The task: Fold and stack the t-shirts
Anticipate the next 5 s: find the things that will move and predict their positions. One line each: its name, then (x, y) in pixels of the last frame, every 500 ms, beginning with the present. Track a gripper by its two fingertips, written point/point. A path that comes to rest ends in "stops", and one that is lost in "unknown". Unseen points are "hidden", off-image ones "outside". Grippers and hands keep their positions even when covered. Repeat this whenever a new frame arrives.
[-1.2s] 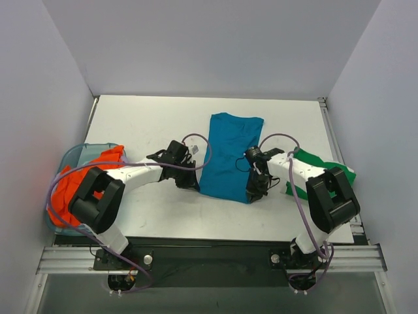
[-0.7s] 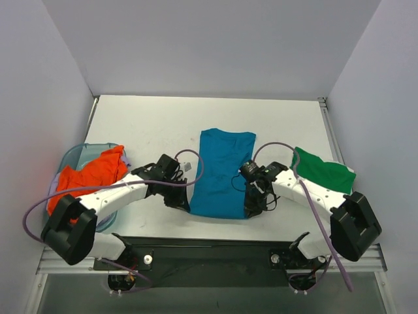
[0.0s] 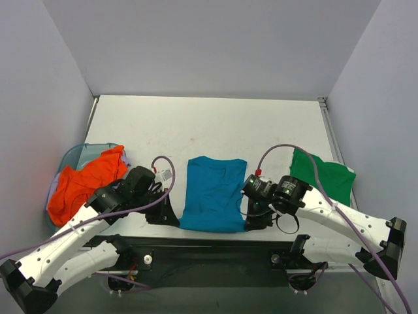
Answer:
blue t-shirt: (214, 195) (218, 190) (219, 185) (219, 180) (217, 174) stops
robot's left gripper: (179, 224)/(179, 224) (189, 199)/(189, 199) (190, 178)/(190, 178) (187, 166)/(187, 166) (181, 154)/(186, 151) (177, 152)/(187, 146) (181, 169)/(191, 164) (185, 175)/(192, 172) (188, 175)/(190, 175) (191, 175)/(191, 175) (194, 175)/(194, 175)
robot's right gripper: (246, 227)/(248, 228) (249, 199)/(252, 200) (247, 171)/(250, 172) (242, 156)/(244, 157) (231, 144)/(239, 146) (232, 146)/(251, 152) (231, 165)/(250, 171) (232, 167)/(250, 171) (233, 166)/(250, 172) (227, 166)/(240, 173) (221, 172)/(228, 176)

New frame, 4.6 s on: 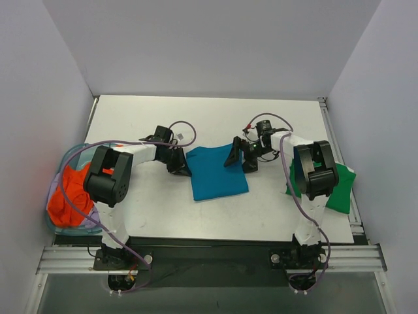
blue t-shirt: (217, 172) (216, 174) (227, 177) (254, 180) (283, 174) (295, 170) (305, 167) (310, 167) (315, 170) (318, 176) (319, 180)
robot's left gripper: (191, 175)/(191, 175) (194, 176)/(196, 175) (192, 176)/(197, 174) (187, 184)/(193, 182) (187, 189)/(192, 187) (186, 191)/(192, 189) (183, 194)/(189, 192) (180, 191)/(186, 189) (176, 191)/(182, 189) (172, 189)/(179, 188) (167, 185)/(175, 184)
robot's right gripper: (224, 166)/(237, 173) (223, 174)/(227, 176) (237, 177)/(240, 178) (263, 173)/(266, 174) (283, 165)/(286, 166) (298, 158)/(302, 159) (308, 159)/(312, 160) (316, 158)/(320, 160) (328, 163)/(332, 165) (327, 174)/(355, 184) (308, 164)/(335, 178)

